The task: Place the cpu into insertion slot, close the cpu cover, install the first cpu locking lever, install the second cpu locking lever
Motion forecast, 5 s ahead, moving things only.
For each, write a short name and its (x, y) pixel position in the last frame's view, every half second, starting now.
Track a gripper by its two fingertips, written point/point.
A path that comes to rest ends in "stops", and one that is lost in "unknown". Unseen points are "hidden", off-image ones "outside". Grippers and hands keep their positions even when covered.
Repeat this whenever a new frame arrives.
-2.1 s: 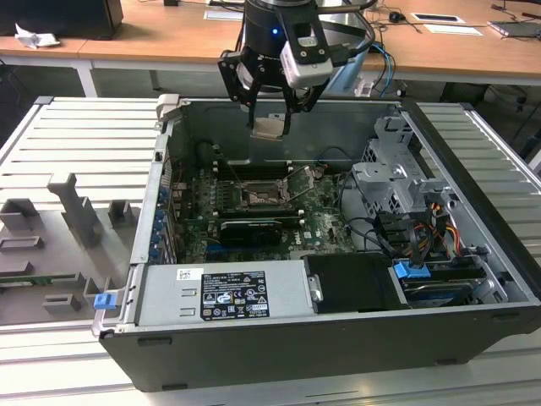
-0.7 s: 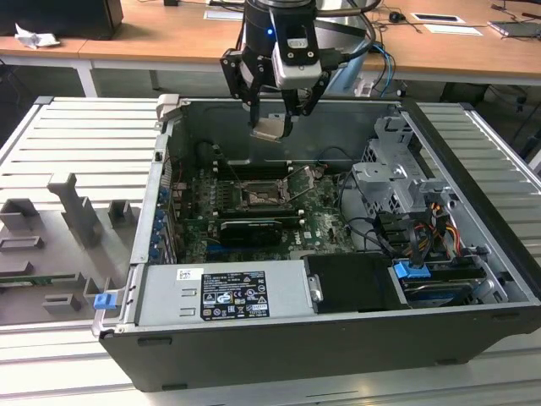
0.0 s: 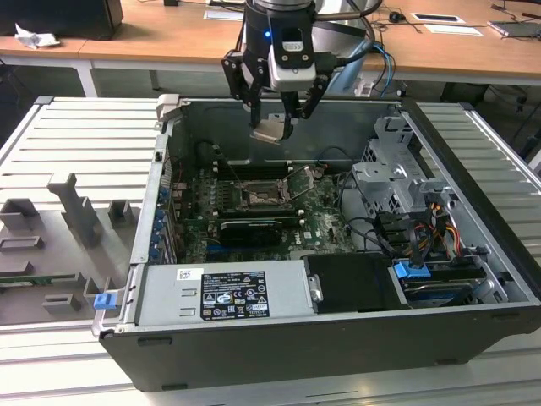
square silver CPU chip: (269, 131) (269, 132) (269, 133) (270, 134) (270, 135) (270, 136) (271, 137) (271, 139) (272, 141) stops
gripper: (285, 139)/(257, 131) (284, 141)/(257, 133) (284, 142)/(257, 133) (285, 143)/(259, 134) (285, 145)/(261, 134) (285, 147)/(262, 134) (285, 148)/(264, 135) (285, 150)/(265, 135) (285, 151)/(267, 136) stops

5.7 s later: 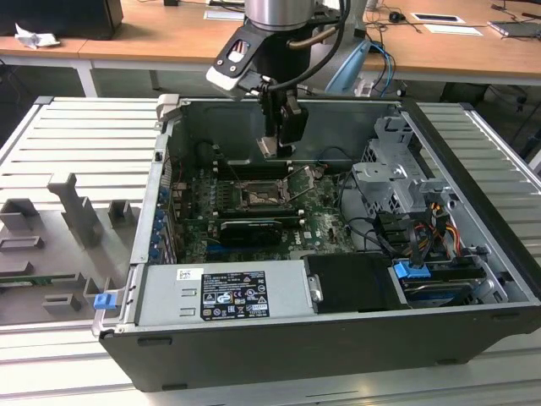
square silver CPU chip: (273, 147) (273, 151) (273, 155) (272, 159) (272, 163) (271, 167) (271, 171) (270, 174) (269, 178) stops
gripper: (282, 160)/(273, 141) (282, 162)/(273, 144) (281, 163)/(273, 145) (280, 170)/(273, 152) (279, 177)/(274, 159) (278, 182)/(274, 163) (277, 185)/(273, 166) (274, 189)/(271, 170) (273, 192)/(270, 173) stops

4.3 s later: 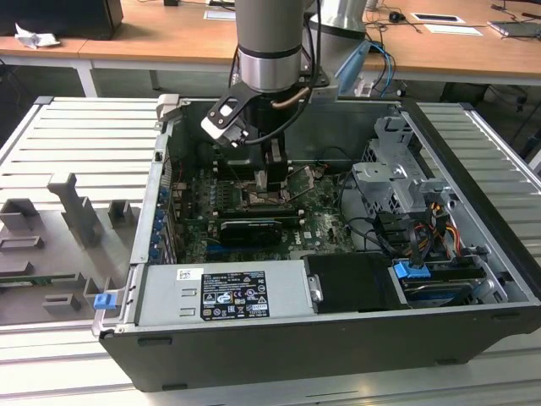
gripper: (273, 193)/(270, 175) (273, 194)/(270, 176) (273, 195)/(269, 177) (273, 196)/(269, 178) (272, 197)/(268, 179) (271, 197)/(268, 179) (269, 197)/(266, 180) (267, 199)/(264, 182) stops

